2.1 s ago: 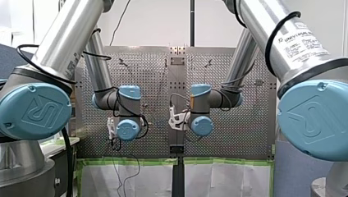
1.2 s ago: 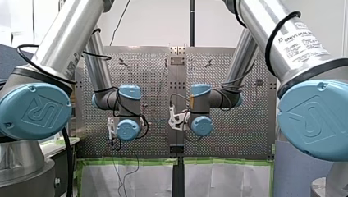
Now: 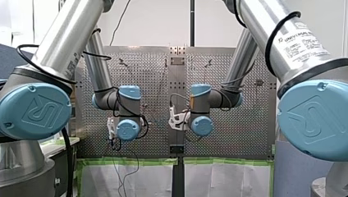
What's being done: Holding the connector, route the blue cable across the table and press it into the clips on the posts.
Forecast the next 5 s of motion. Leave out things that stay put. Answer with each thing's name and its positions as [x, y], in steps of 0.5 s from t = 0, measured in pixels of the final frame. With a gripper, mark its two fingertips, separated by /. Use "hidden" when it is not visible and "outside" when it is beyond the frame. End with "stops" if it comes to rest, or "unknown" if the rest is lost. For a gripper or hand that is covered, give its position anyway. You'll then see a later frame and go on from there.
blue cable with connector: [133, 150] [133, 150] [133, 150] [133, 150] [133, 150] [133, 150] [132, 151] [132, 151] [131, 153] [128, 149] [129, 142]
left gripper: [139, 121]/[139, 124] [139, 121]/[139, 124] [139, 121]/[139, 124] [139, 121]/[139, 124] [139, 121]/[139, 124] [138, 122]/[138, 124] [137, 122]/[137, 125] [137, 122]/[137, 125] [136, 122]/[136, 125] [126, 122]/[126, 124] [130, 108]/[130, 110]
right gripper: [190, 120]/[190, 123] [190, 120]/[190, 123] [190, 120]/[190, 123] [190, 120]/[190, 123] [190, 120]/[190, 123] [189, 121]/[189, 123] [186, 124]/[186, 126] [183, 129]/[183, 131] [184, 139]/[184, 141] [182, 128]/[182, 131] [175, 104]/[175, 107]

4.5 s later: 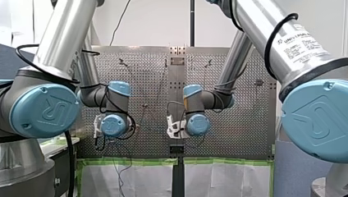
blue cable with connector: [128, 149] [129, 142] [129, 135] [127, 128] [126, 125] [126, 123] [124, 121] [122, 121] [120, 120] [115, 119] [116, 118]
left gripper: [126, 122]/[126, 125] [130, 108]/[130, 111] [132, 95]/[132, 97] [133, 81]/[133, 83] [131, 71]/[131, 74] [129, 67]/[129, 70] [127, 65]/[127, 68] [125, 64]/[125, 67] [122, 65]/[122, 67] [118, 66]/[118, 68] [116, 68]/[116, 71]
right gripper: [182, 130]/[183, 132] [175, 106]/[176, 108] [168, 87]/[168, 90] [160, 77]/[160, 80] [155, 70]/[155, 72] [153, 63]/[153, 65] [152, 61]/[152, 64] [150, 64]/[150, 67] [148, 66]/[148, 69] [147, 65]/[147, 67] [149, 62]/[149, 64]

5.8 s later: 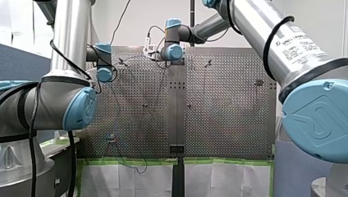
blue cable with connector: [119, 116] [118, 116] [117, 116] [118, 117] [122, 118] [128, 116] stops
left gripper: [113, 72]/[113, 75] [112, 72]/[112, 75] [111, 71]/[111, 74] [112, 68]/[112, 70] [113, 64]/[113, 66] [117, 62]/[117, 65] [122, 61]/[122, 64] [127, 61]/[126, 64] [129, 63]/[128, 66] stops
right gripper: [151, 57]/[151, 59] [151, 58]/[151, 61] [151, 60]/[151, 63] [151, 64]/[151, 67] [152, 67]/[152, 70] [152, 67]/[152, 70] [152, 67]/[152, 70] [153, 67]/[153, 70] [154, 67]/[154, 70] stops

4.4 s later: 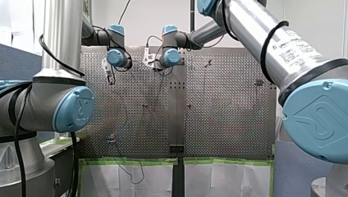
blue cable with connector: [127, 117] [127, 117] [126, 114] [131, 115] [131, 114] [130, 112] [129, 110] [130, 108] [131, 108] stops
left gripper: [129, 64]/[128, 66] [129, 64]/[128, 66] [129, 65]/[129, 68] [130, 73]/[129, 76] [131, 87]/[130, 89] [132, 99]/[132, 101] [134, 106]/[133, 108] stops
right gripper: [155, 67]/[155, 70] [155, 67]/[155, 70] [155, 69]/[155, 72] [155, 77]/[156, 79] [157, 88]/[158, 91] [159, 98]/[160, 101] [162, 104]/[163, 107] [165, 107]/[166, 110] [167, 106]/[168, 109] [169, 104]/[170, 107] [172, 102]/[172, 105]

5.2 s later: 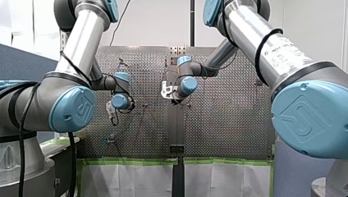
left gripper: [133, 106]/[132, 109] [134, 107]/[133, 110] [135, 106]/[134, 111] [140, 103]/[139, 108] [148, 100]/[147, 105] [155, 101]/[153, 106] [157, 104]/[155, 109] [159, 106]/[157, 111] [160, 107]/[159, 111] [160, 107]/[160, 110] [160, 103]/[159, 105]

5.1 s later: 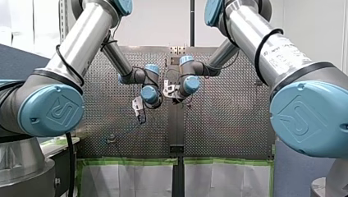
blue cable with connector: [135, 103] [134, 99] [133, 94] [133, 91] stops
left gripper: [160, 102]/[159, 104] [158, 95]/[158, 98] [159, 85]/[158, 87] [159, 73]/[158, 76] [158, 65]/[157, 68] [157, 66]/[156, 68] [156, 66]/[155, 69] [154, 67]/[154, 69] [152, 68]/[152, 71] stops
right gripper: [174, 101]/[175, 103] [175, 88]/[176, 91] [177, 76]/[178, 78] [180, 65]/[180, 67] [180, 56]/[180, 59] [182, 58]/[182, 61] [183, 60]/[184, 63] [186, 62]/[187, 65] [190, 63]/[190, 66] stops

